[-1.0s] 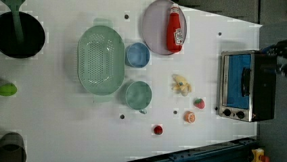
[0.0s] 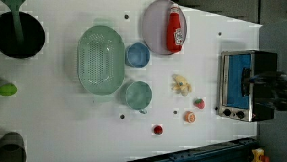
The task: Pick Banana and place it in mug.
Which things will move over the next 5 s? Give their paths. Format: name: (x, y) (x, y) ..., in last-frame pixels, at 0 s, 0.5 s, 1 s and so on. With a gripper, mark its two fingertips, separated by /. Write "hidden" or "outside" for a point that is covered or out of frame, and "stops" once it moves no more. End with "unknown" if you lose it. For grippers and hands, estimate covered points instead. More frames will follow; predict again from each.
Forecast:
peeled toy banana: (182, 85) (182, 85) (182, 85) (182, 85) (191, 85) (203, 84) (217, 85) (220, 92) (221, 99) (172, 105) (145, 102)
black robot gripper: (245, 80)/(259, 102) (197, 90)/(211, 102) (189, 82)/(201, 92) (179, 81)/(191, 91) (186, 81)/(198, 89) (197, 81)/(209, 88) (211, 81)/(223, 88) (215, 88)/(226, 95) (215, 95)/(226, 102) (165, 102)/(176, 107) (142, 98)/(153, 105)

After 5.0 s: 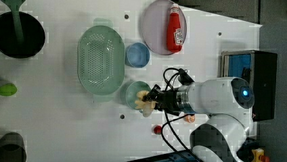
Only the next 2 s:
peeled toy banana: (145, 102) (143, 97) (141, 100) (140, 97) (139, 96)
black robot gripper: (142, 98)/(153, 106) (138, 93)/(149, 101) (136, 91)/(148, 104) (160, 83)/(173, 101) (185, 80)/(199, 100)

